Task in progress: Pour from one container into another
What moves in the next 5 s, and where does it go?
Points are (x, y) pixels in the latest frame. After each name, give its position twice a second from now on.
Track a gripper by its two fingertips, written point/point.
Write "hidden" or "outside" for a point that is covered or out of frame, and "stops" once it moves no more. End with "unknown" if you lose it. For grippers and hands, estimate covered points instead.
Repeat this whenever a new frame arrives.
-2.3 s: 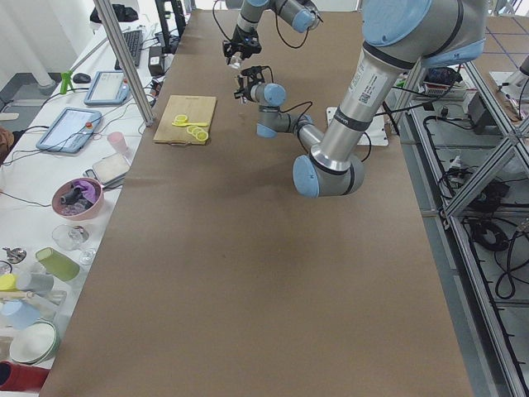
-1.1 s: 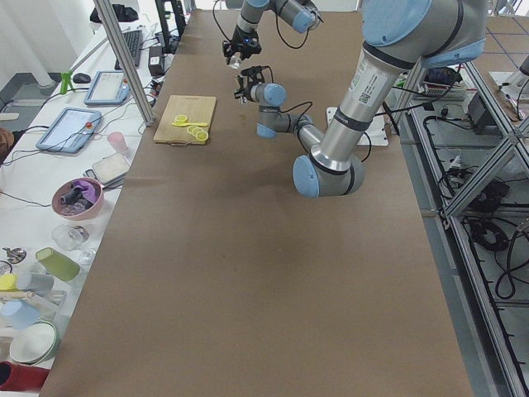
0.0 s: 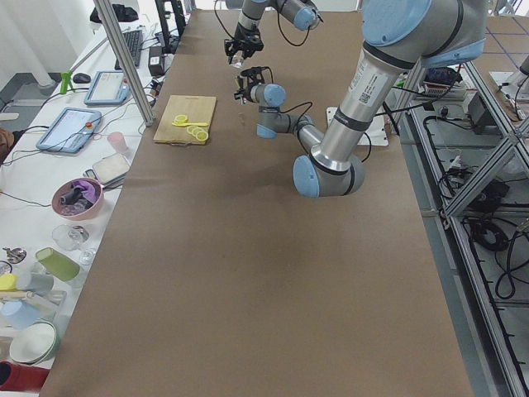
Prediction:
small clear glass cup: (237, 60) (237, 51) (237, 42) (237, 36) (238, 31) (242, 28) (247, 29) (249, 33) (251, 38) (252, 43) (251, 50)
steel jigger: (241, 91) (241, 91) (241, 91) (232, 97) (218, 105) (209, 117) (206, 131) (209, 137) (211, 143) (213, 147) (216, 149)
robot's left gripper: (238, 93)/(242, 92) (238, 93)/(242, 92) (238, 93)/(242, 92) (234, 94)/(238, 92) (216, 101)/(220, 100) (204, 120)/(208, 119) (203, 134)/(206, 132) (205, 140)/(209, 138) (207, 145)/(210, 142) (210, 151)/(212, 148) (213, 152)/(215, 149)
robot's right gripper: (240, 67)/(231, 66) (241, 62)/(231, 61) (240, 50)/(230, 48) (241, 44)/(231, 42) (241, 39)/(231, 36) (245, 38)/(236, 34) (251, 38)/(243, 34) (254, 42)/(246, 38) (254, 46)/(247, 42) (255, 50)/(248, 47) (253, 56)/(246, 53)

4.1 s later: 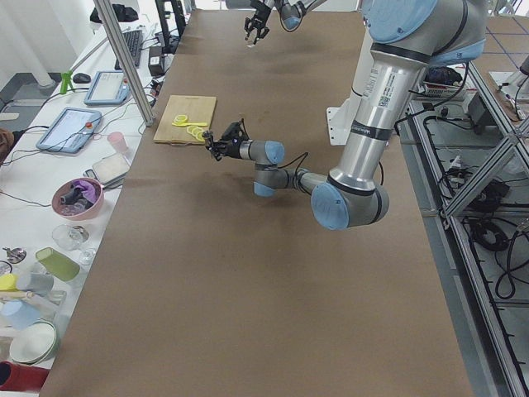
small clear glass cup: (252, 39) (251, 45) (250, 52) (250, 57) (250, 60) (251, 60) (251, 60) (251, 60) (248, 58) stops
steel jigger: (212, 145) (214, 147) (216, 150) (218, 152) stops
robot's left gripper: (207, 147)/(210, 144) (211, 151)/(213, 148) (214, 153)/(216, 150) (214, 155)/(216, 152) stops
robot's right gripper: (254, 47)/(247, 43) (255, 51)/(248, 48) (252, 58)/(245, 55) (253, 65)/(246, 62) (253, 66)/(247, 63) (254, 67)/(247, 63) (254, 68)/(248, 64) (252, 67)/(246, 63) (248, 66)/(242, 62) (245, 64)/(240, 59) (250, 63)/(245, 59)

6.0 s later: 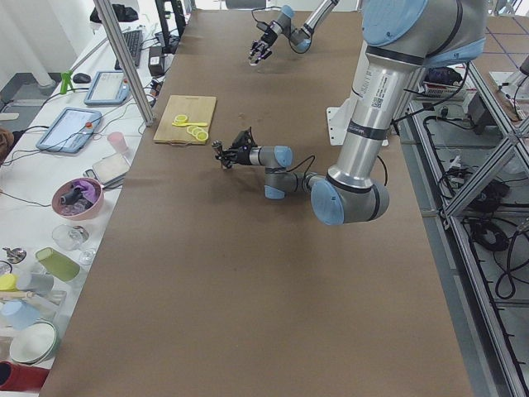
robot's left gripper: (216, 157)/(219, 154) (216, 158)/(220, 153) (216, 157)/(220, 153) (217, 157)/(220, 153) (217, 157)/(220, 153) (217, 157)/(220, 152) (216, 157)/(220, 152) (216, 158)/(223, 150) (217, 158)/(227, 145) (219, 155)/(229, 142) (222, 155)/(233, 141)

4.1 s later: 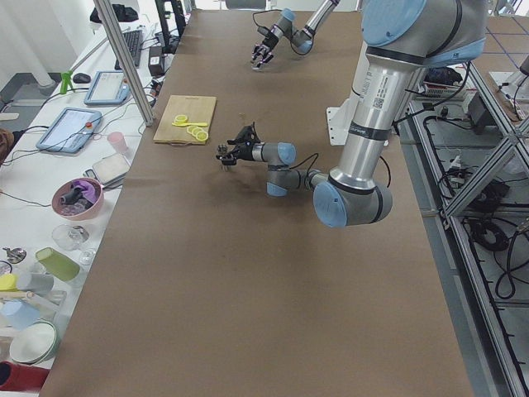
robot's left gripper: (217, 157)/(227, 143) (220, 155)/(230, 141) (224, 155)/(235, 141) (224, 149)/(235, 136) (216, 146)/(227, 134) (208, 172)/(222, 157) (216, 216)/(227, 197) (225, 239)/(230, 217) (234, 256)/(237, 233) (235, 271)/(237, 246) (233, 295)/(237, 267)
robot's right gripper: (257, 69)/(252, 66) (257, 69)/(252, 66) (259, 69)/(251, 63) (260, 69)/(250, 62) (256, 62)/(246, 55) (249, 50)/(240, 44) (247, 45)/(239, 39) (246, 35)/(240, 28) (249, 21)/(250, 17) (253, 16)/(257, 12) (257, 16)/(260, 10)

